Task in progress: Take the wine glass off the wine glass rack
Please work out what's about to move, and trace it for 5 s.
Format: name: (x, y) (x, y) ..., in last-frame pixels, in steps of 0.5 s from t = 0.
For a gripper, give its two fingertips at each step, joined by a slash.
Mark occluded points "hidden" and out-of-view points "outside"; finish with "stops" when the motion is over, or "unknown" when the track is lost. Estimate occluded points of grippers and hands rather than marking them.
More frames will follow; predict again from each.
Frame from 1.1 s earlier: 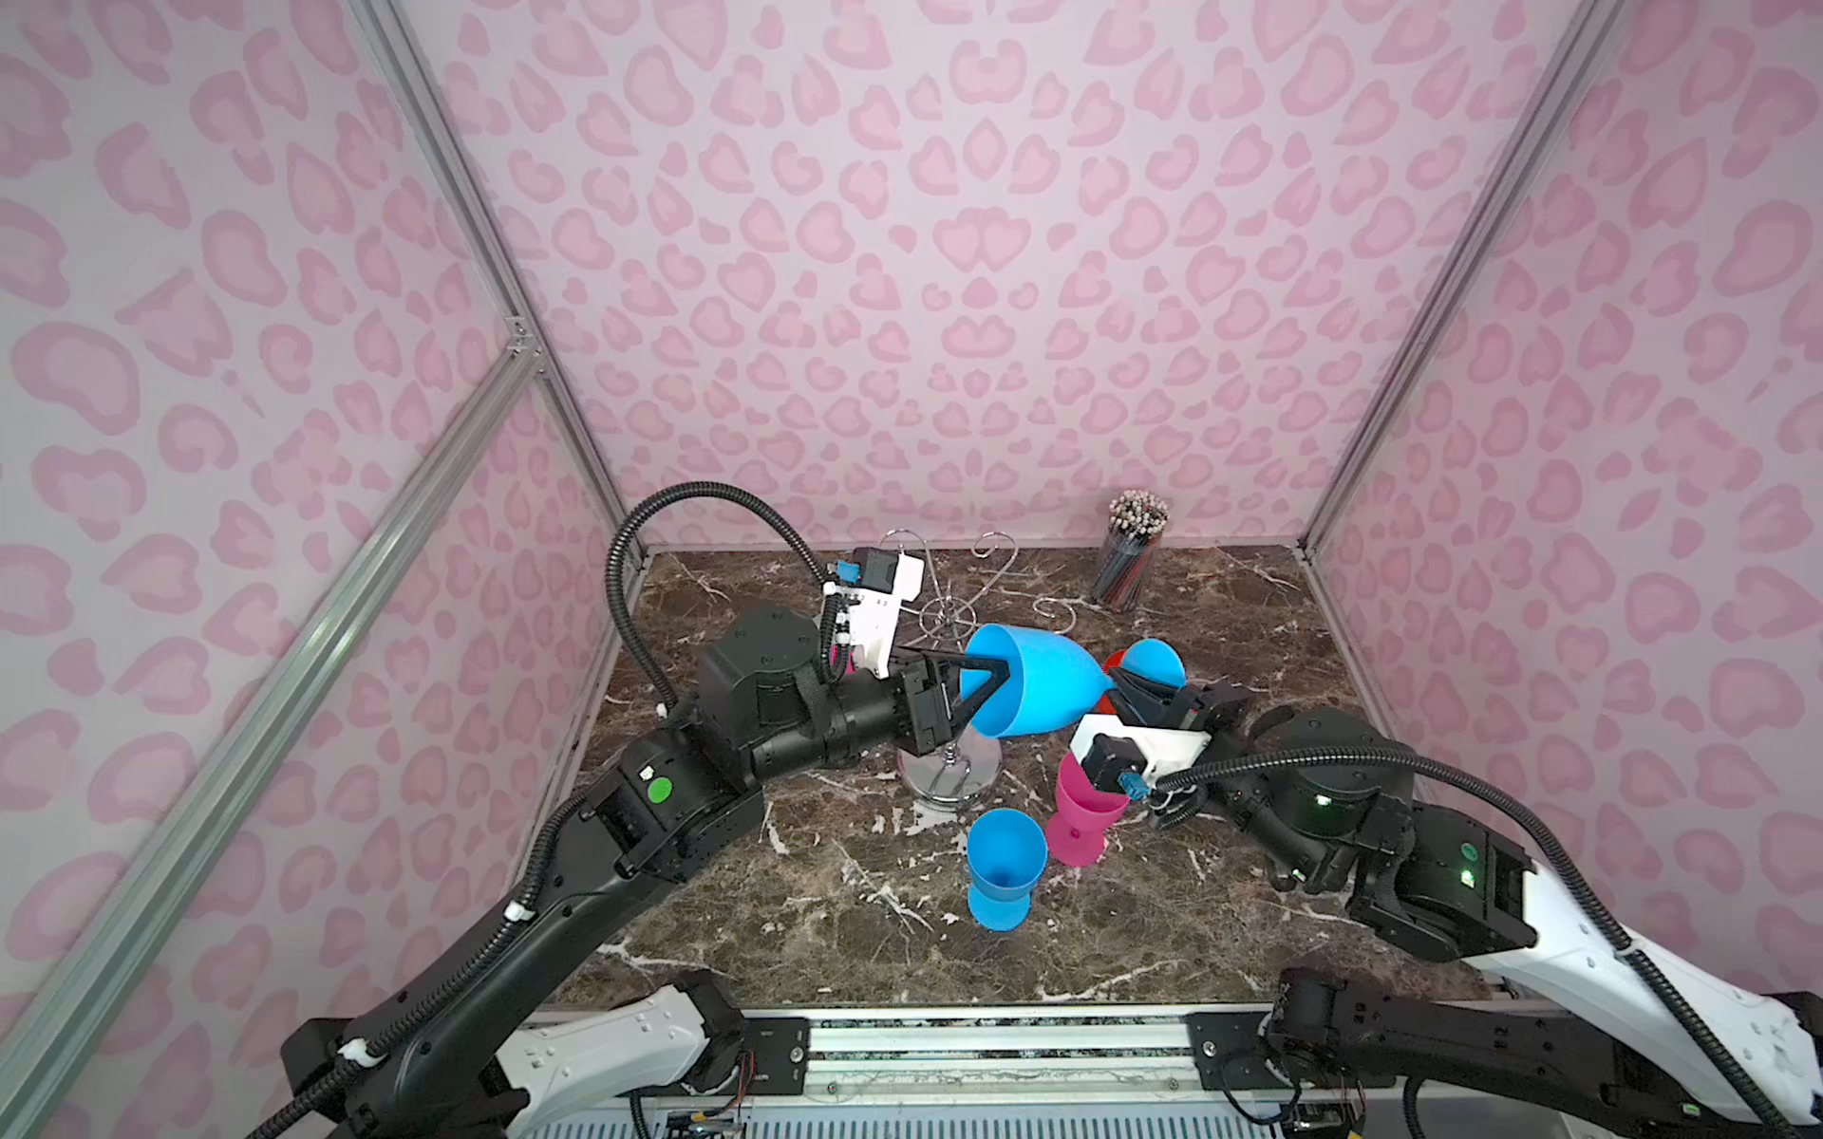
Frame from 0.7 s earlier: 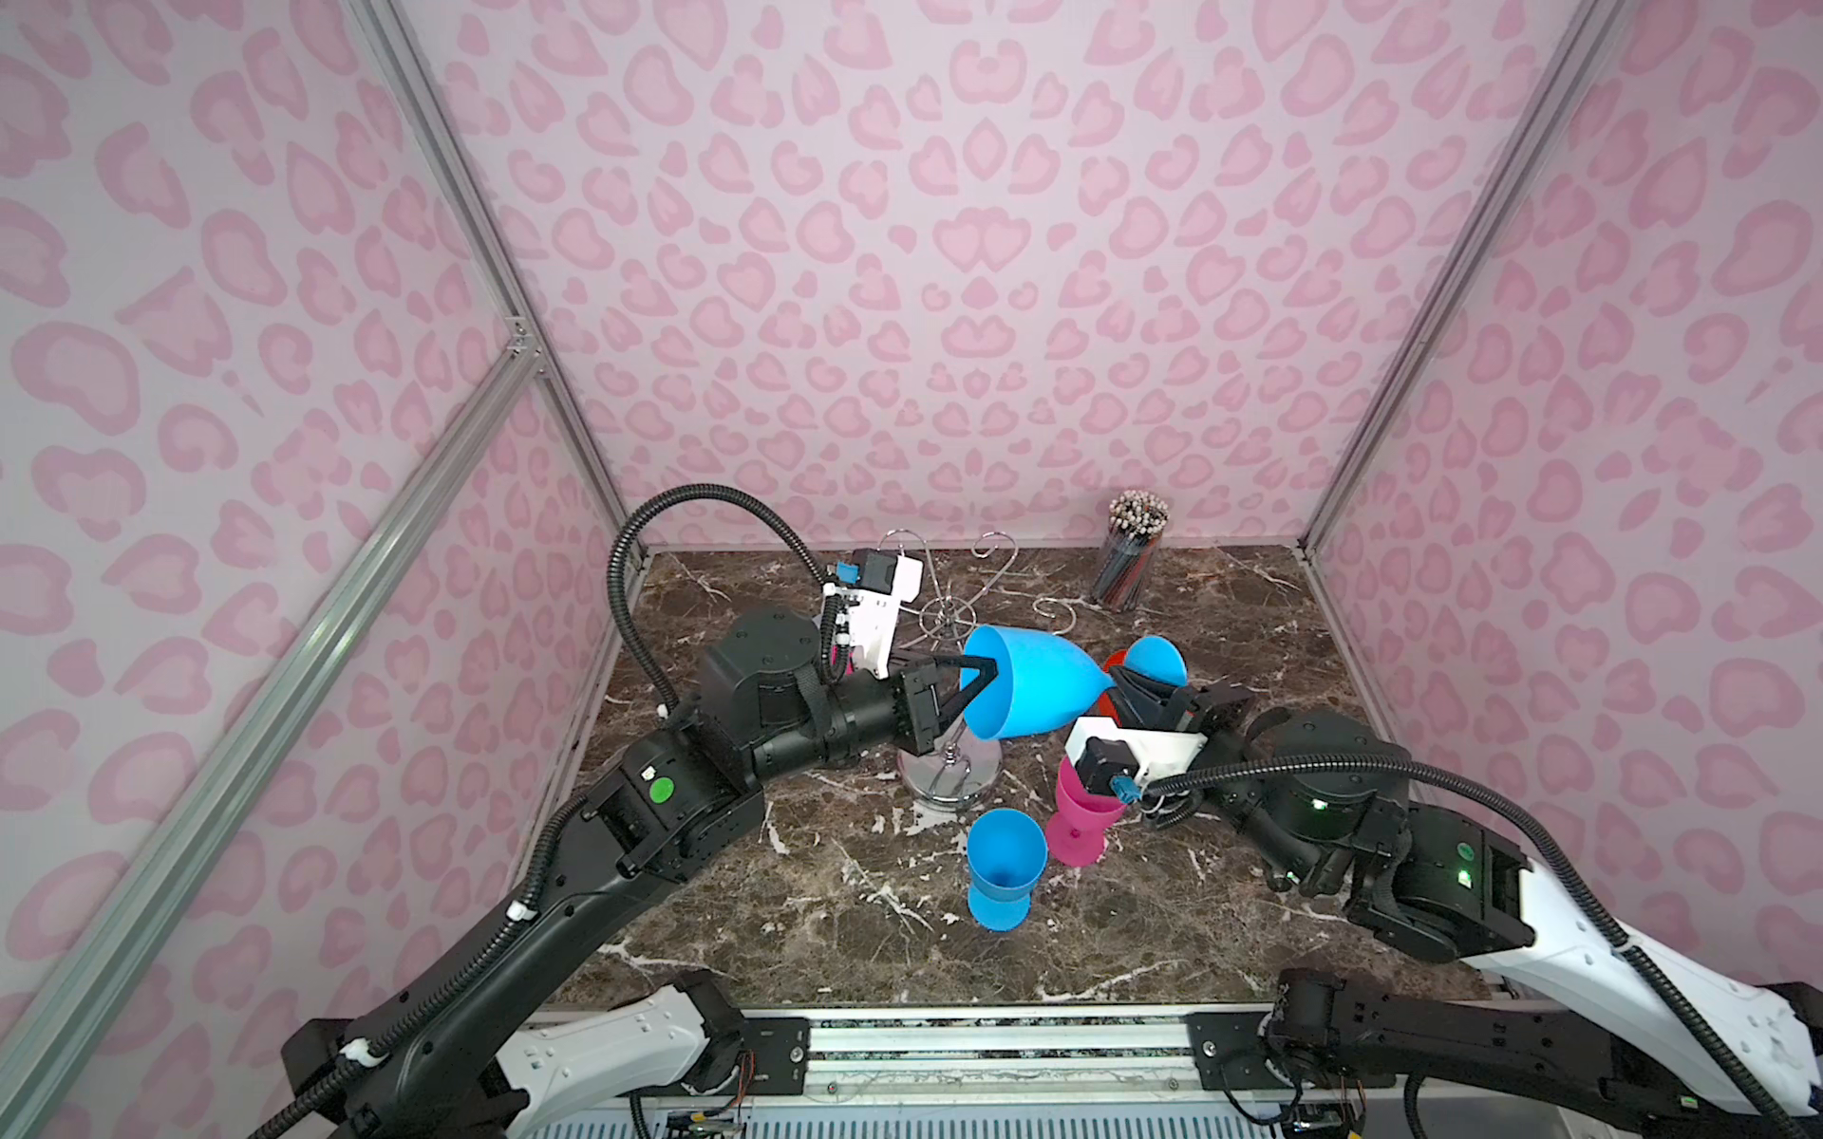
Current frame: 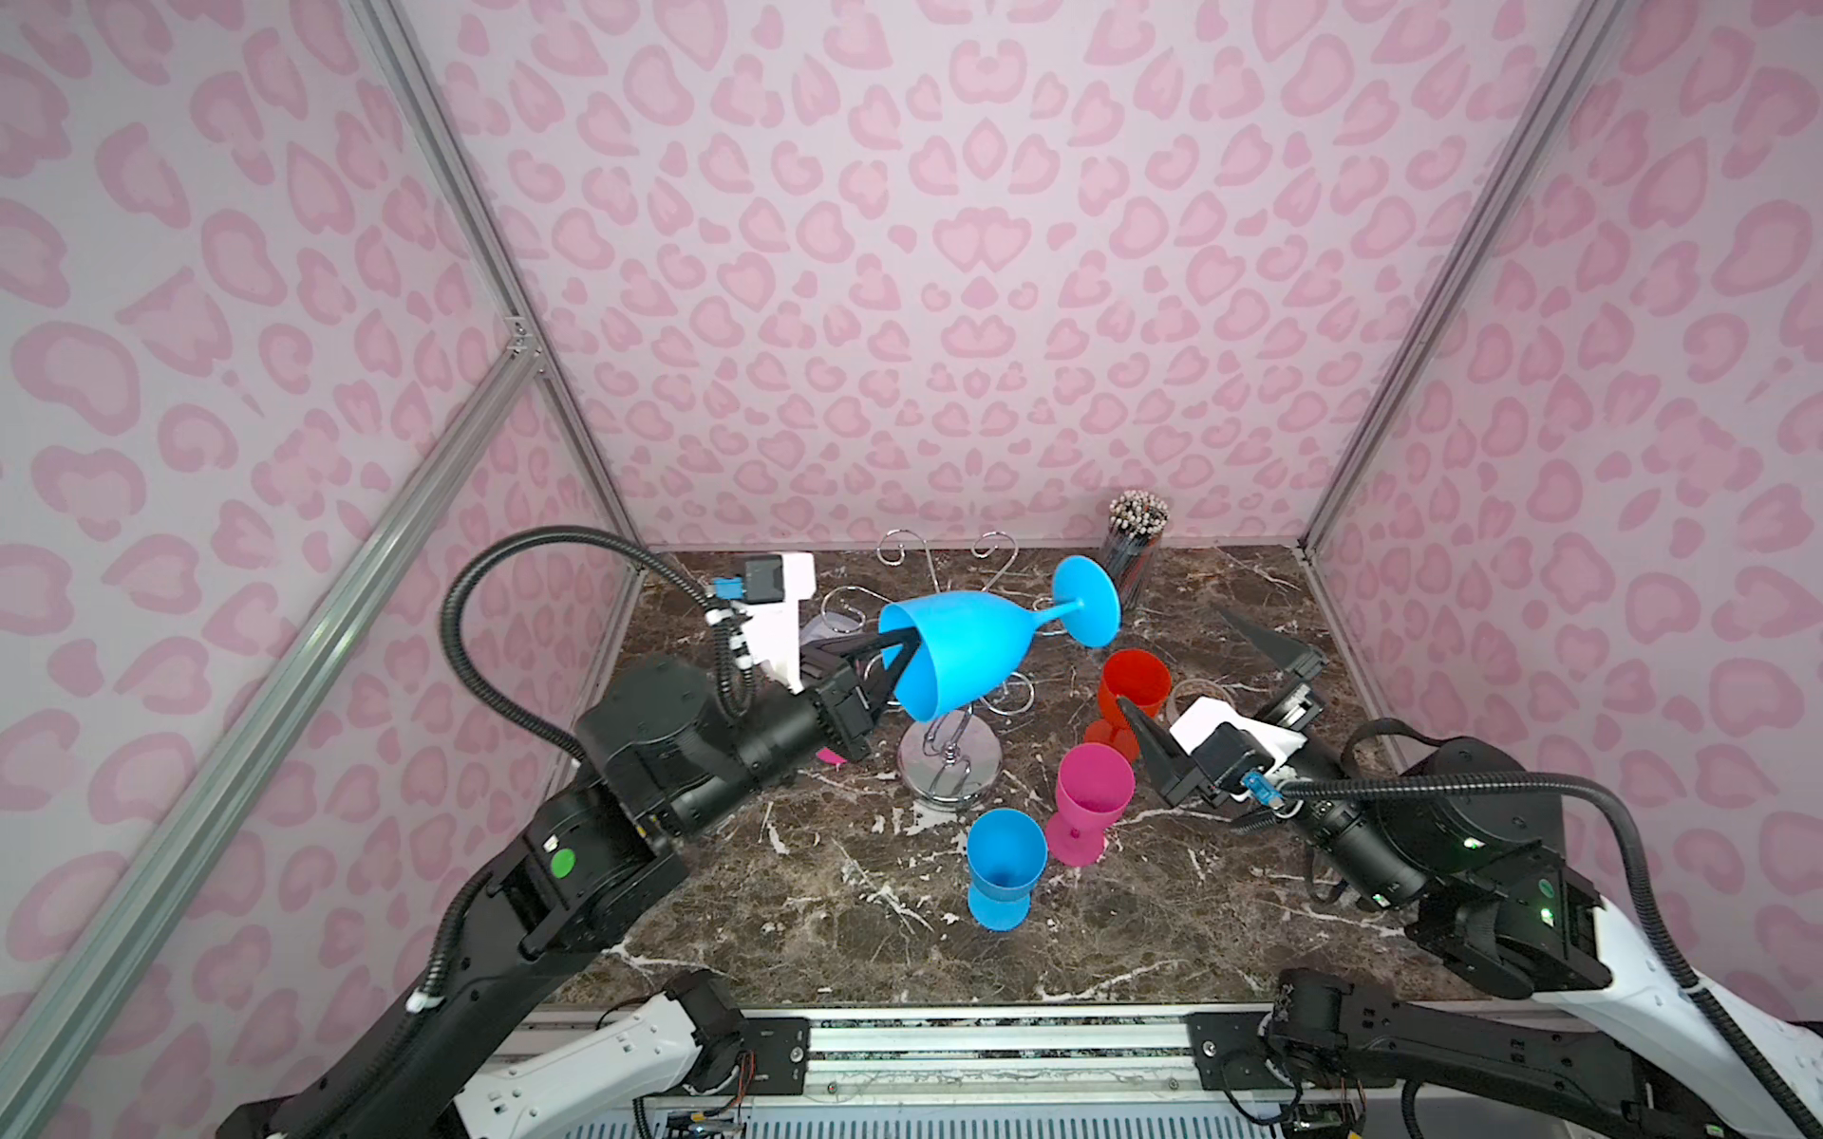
blue plastic wine glass: (983, 644) (778, 658) (693, 696) (788, 770) (863, 817) (878, 834) (872, 844) stops
robot's left gripper: (912, 633)/(915, 634) (608, 655)/(612, 654) (641, 719)/(645, 718) (741, 765)/(744, 764) (826, 805)/(830, 806) (836, 812)/(840, 813) (833, 819)/(836, 820) (836, 822)/(839, 823) (835, 822)/(844, 824) (812, 801)/(861, 811) (740, 732)/(808, 740)
robot's right gripper: (1118, 697)/(1201, 608) (1119, 700)/(1206, 612) (1130, 689)/(1223, 604) (1145, 690)/(1242, 607) stops

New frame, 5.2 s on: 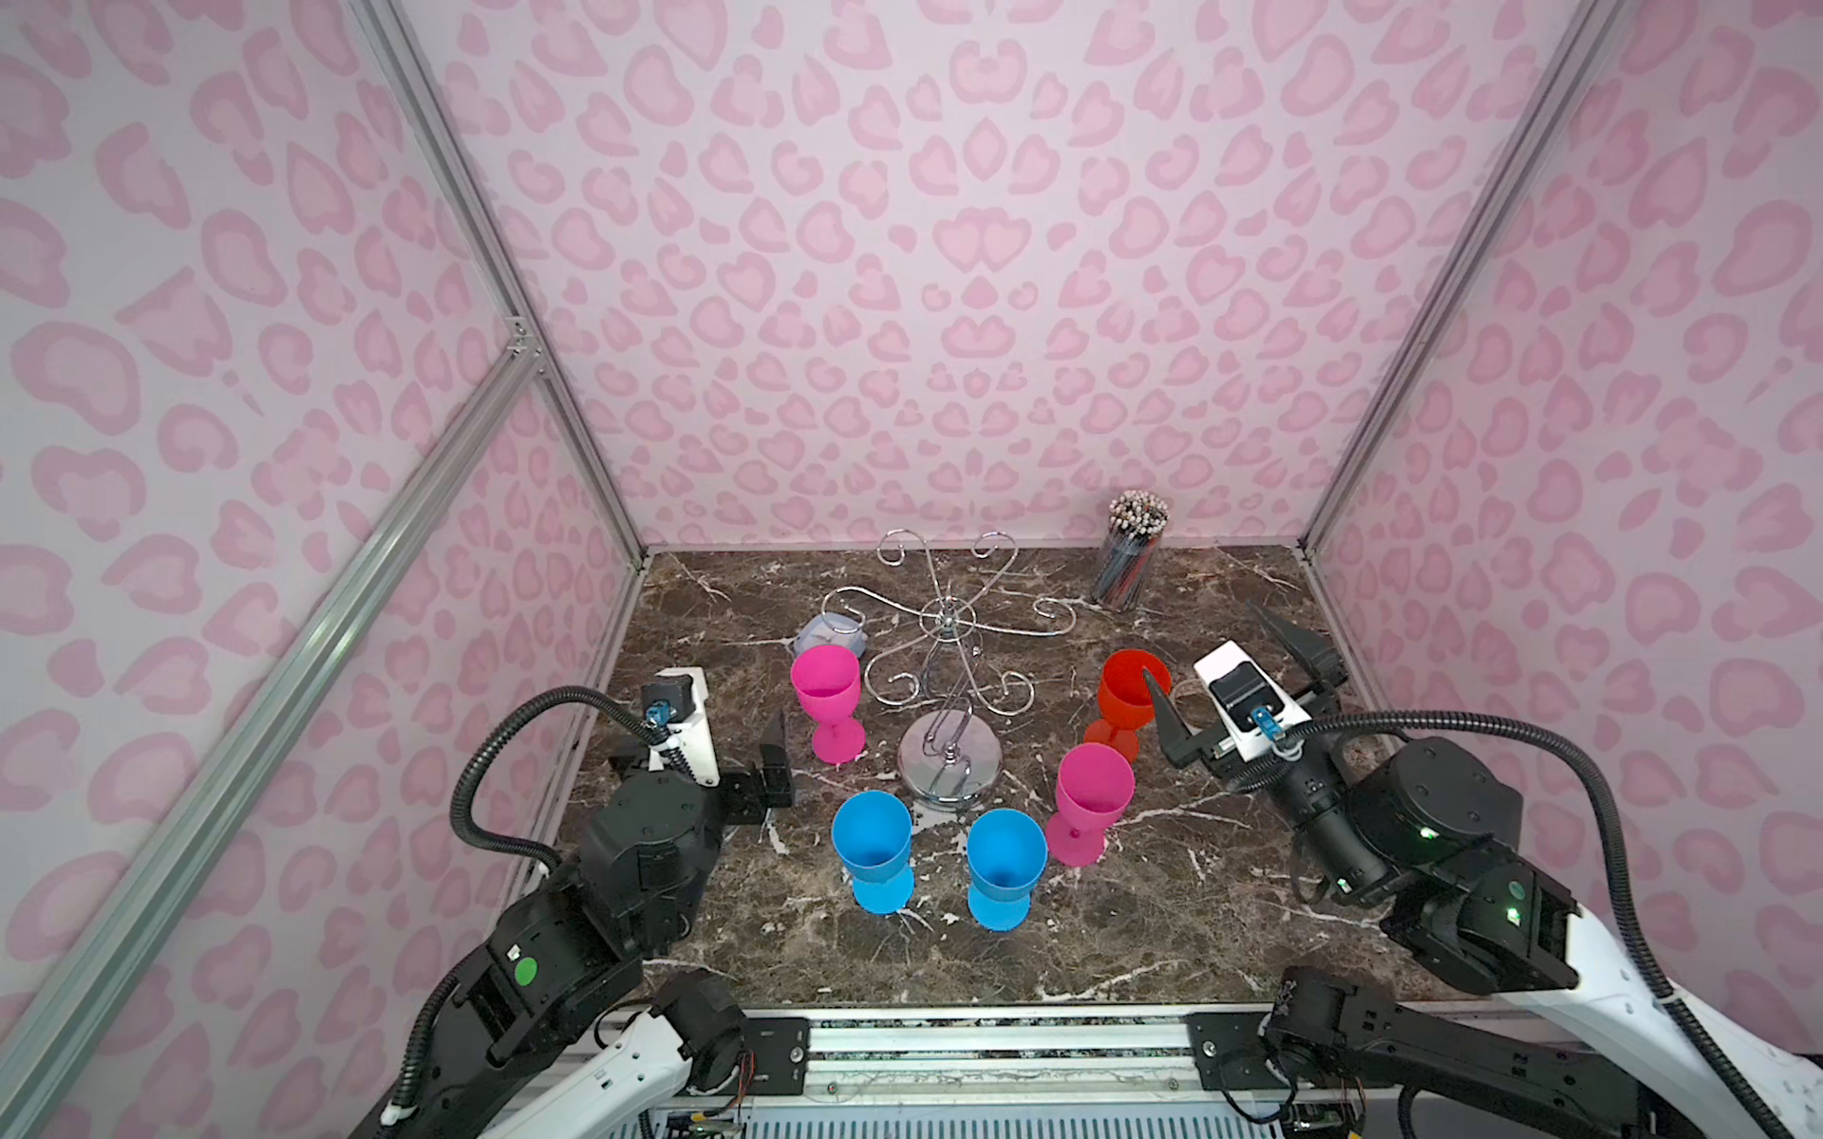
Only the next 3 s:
robot's left gripper: (680, 711)/(779, 710) (599, 719)/(695, 685) (629, 769)/(699, 731) (671, 719)/(740, 699) (688, 710)/(758, 696) stops
robot's right gripper: (1148, 668)/(1245, 604) (1249, 618)/(1347, 615) (1251, 724)/(1327, 746) (1211, 697)/(1283, 711) stops

